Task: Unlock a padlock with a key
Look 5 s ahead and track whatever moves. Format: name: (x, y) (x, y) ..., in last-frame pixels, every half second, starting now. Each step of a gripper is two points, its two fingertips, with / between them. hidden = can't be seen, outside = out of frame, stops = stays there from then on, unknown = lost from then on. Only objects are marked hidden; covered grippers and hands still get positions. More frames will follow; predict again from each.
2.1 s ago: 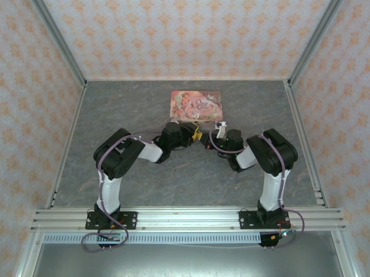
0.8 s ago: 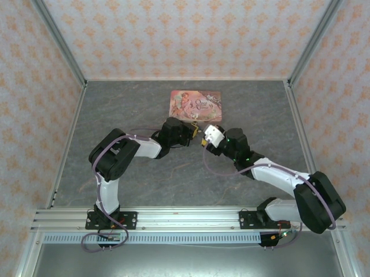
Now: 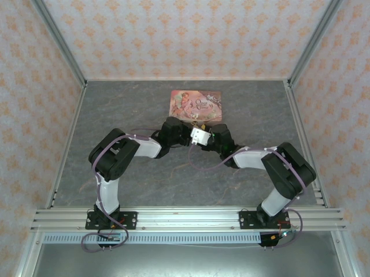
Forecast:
robot's left gripper: (200, 130)/(200, 130) (200, 130)/(200, 130) (200, 130)/(200, 130) (199, 129)/(199, 129) (198, 128)/(198, 128) (198, 131)/(199, 125) (180, 126)/(183, 116) (166, 125)/(172, 115) (166, 125)/(172, 115) (162, 116)/(171, 106) (170, 118)/(179, 110)
robot's right gripper: (196, 137)/(198, 128) (195, 134)/(196, 129) (195, 131)/(196, 130) (196, 129)/(196, 129) (195, 128)/(195, 128) (195, 128)/(195, 128) (199, 130)/(199, 130) (201, 130)/(201, 130) (200, 132)/(201, 133) (208, 127)/(217, 129) (202, 125)/(214, 126)

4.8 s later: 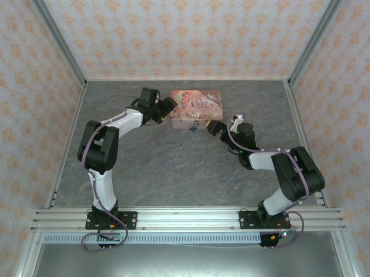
pink illustrated box: (197, 109) (195, 109) (190, 110) (189, 110) (189, 110) (189, 110) (189, 110) (188, 110) (187, 110) (185, 111) (184, 113)
small blue padlock: (194, 128) (194, 127) (197, 127) (197, 127) hidden hidden (198, 129) (199, 127) (201, 123) (208, 121) (217, 125)
small metal key: (190, 132) (191, 131) (194, 132) (194, 132) hidden hidden (196, 136) (196, 133) (197, 128) (204, 126) (213, 131)
robot's left gripper: (169, 115)/(178, 106) (169, 122)/(177, 114) (169, 129)/(178, 122) (169, 129)/(177, 121) (169, 129)/(178, 121) (169, 129)/(177, 121) (169, 129)/(177, 121) (169, 131)/(177, 123) (171, 132)/(179, 125) (168, 134)/(178, 126) (150, 121)/(164, 109)
robot's right gripper: (205, 126)/(216, 127) (202, 117)/(213, 118) (204, 119)/(214, 118) (198, 125)/(205, 122) (192, 127)/(197, 124) (193, 128)/(196, 127) (196, 129)/(197, 129) (198, 129)/(198, 129) (201, 124)/(201, 124) (210, 121)/(210, 121) (217, 126)/(217, 126)

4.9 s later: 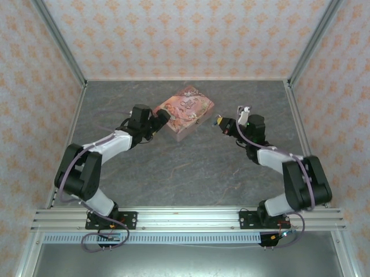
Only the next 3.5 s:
small blue padlock: (217, 121) (219, 144) (220, 163) stops
small metal key: (213, 126) (216, 150) (218, 169) stops
robot's left gripper: (157, 129)/(170, 117) (130, 115)/(144, 101) (122, 119)/(137, 105) (114, 118)/(132, 107) (111, 116)/(134, 113) (112, 119)/(134, 118) (112, 122)/(133, 122) (112, 129)/(133, 129)
robot's right gripper: (216, 120)/(216, 120) (220, 145)/(220, 145) (217, 160)/(218, 160) (227, 143)/(236, 144) (249, 133)/(270, 134) (246, 130)/(266, 130) (245, 128)/(264, 127) (245, 127)/(264, 127)

